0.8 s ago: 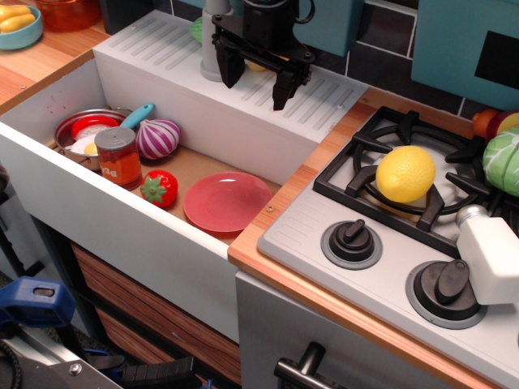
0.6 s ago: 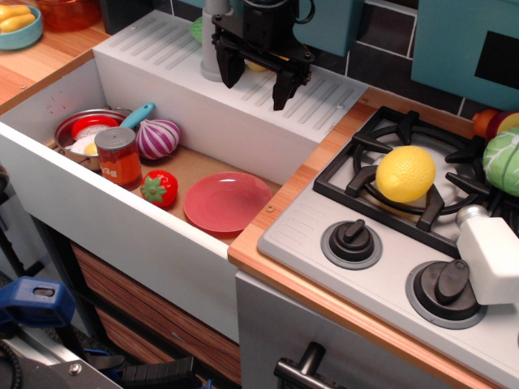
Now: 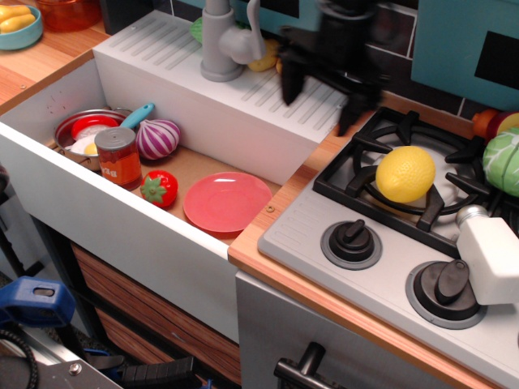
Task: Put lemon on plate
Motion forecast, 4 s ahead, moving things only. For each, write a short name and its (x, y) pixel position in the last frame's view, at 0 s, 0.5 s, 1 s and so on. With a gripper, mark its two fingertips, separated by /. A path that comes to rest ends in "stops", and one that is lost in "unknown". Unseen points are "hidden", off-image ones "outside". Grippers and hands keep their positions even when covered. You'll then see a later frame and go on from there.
yellow lemon: (405, 173) (405, 173) (405, 173) (405, 173) (392, 156) (360, 113) (327, 70) (259, 114) (216, 156)
black robot gripper: (288, 104)/(341, 135) (348, 110)/(405, 152) (375, 125)/(433, 166) (378, 141)/(437, 179) (362, 135)/(417, 173) (329, 98)/(380, 136) (297, 62)/(342, 100) (237, 109)/(277, 139) (198, 152)/(236, 175)

